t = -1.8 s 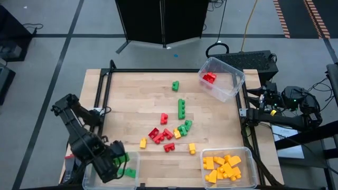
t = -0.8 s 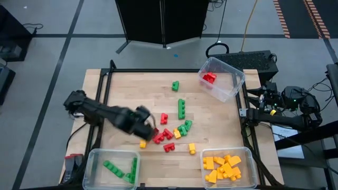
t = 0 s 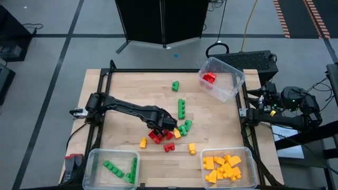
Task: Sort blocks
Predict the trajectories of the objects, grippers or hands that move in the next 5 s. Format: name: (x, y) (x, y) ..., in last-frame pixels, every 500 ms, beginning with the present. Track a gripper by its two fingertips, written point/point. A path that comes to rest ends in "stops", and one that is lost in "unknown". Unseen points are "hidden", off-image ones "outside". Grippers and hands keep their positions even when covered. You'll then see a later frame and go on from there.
red block: (154, 133) (154, 133) (153, 133) (151, 132) (150, 131) (150, 130) (150, 130) (149, 130) (147, 129) (155, 120) (192, 83)
red block: (158, 138) (158, 138) (158, 138) (155, 137) (154, 136) (153, 136) (152, 136) (151, 138) (147, 141) stops
robot's left gripper: (150, 121)/(155, 128) (148, 126)/(154, 132) (152, 128)/(158, 134) (150, 125)/(155, 132) (147, 125)/(151, 131) (147, 123)/(151, 130) (151, 121)/(156, 128) (147, 123)/(151, 129) (145, 126)/(148, 131) (151, 123)/(152, 125) (192, 84)/(194, 85)

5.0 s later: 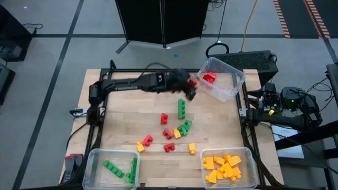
red block: (192, 83) (209, 66) (215, 65) (213, 63) (217, 77) (223, 89) (226, 91) stops
robot's left gripper: (192, 84)/(194, 85) (210, 67)/(212, 68) (217, 66)/(218, 67) (214, 63)/(215, 64) (212, 62)/(217, 64) (197, 87)/(199, 94) (186, 122)/(184, 129) (183, 130)/(180, 137) (194, 137)/(189, 143) (195, 145)/(189, 148) (197, 146)/(191, 149)

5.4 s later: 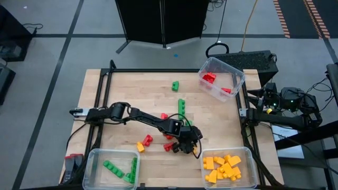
yellow block: (193, 149) (193, 149) hidden (211, 122) (214, 138) (217, 154) (217, 159) (217, 160) stops
robot's left gripper: (197, 146)/(191, 149) (194, 145)/(192, 147) (196, 130)/(195, 132) (211, 118)/(211, 121) (224, 140)/(224, 144) (222, 153)/(222, 156) (217, 162)/(218, 167) (222, 158)/(223, 168) (175, 127)/(181, 132) (174, 128)/(181, 130) (176, 133)/(183, 133)

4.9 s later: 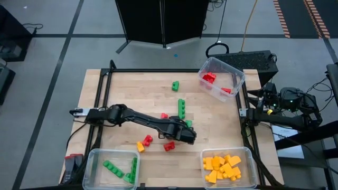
red block: hidden (168, 134) (168, 134) (167, 134) (166, 131) (166, 131) (165, 130) (165, 128) hidden (166, 127) (166, 127)
yellow block: hidden hidden hidden hidden (175, 134) hidden hidden hidden hidden (217, 146) (215, 159)
robot's left gripper: (175, 133)/(182, 133) (173, 135)/(180, 135) (174, 135)/(181, 135) (171, 135)/(178, 135) (171, 133)/(177, 132) (170, 135)/(177, 135) (174, 134)/(176, 134) (179, 136)/(181, 137) (199, 138)/(201, 138) (218, 145)/(219, 147) (216, 157)/(217, 160)

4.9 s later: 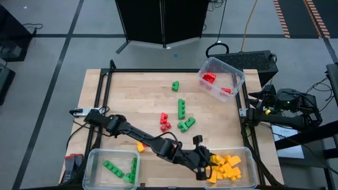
yellow block: (214, 159) (216, 160) (213, 175) stops
robot's left gripper: (217, 156)/(217, 159) (218, 158)/(219, 162) (218, 149)/(220, 159) (159, 117)/(164, 123) (155, 125)/(158, 128) (143, 138)/(143, 138) (134, 140)/(134, 140) (131, 142)/(131, 142) (135, 144)/(135, 144) (134, 145)/(134, 145) (140, 149)/(140, 149)

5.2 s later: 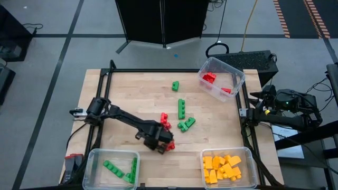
yellow block: hidden hidden hidden hidden hidden (161, 134) hidden hidden (202, 136) (206, 147) (211, 162)
robot's left gripper: (150, 149)/(150, 149) (168, 137)/(168, 137) (169, 138)/(170, 140) (161, 129)/(165, 134) (162, 128)/(166, 134) (160, 126)/(165, 134) (164, 128)/(167, 133) (165, 130)/(166, 131) (188, 132)/(190, 134) (220, 147)/(220, 150) (220, 158)/(220, 163)

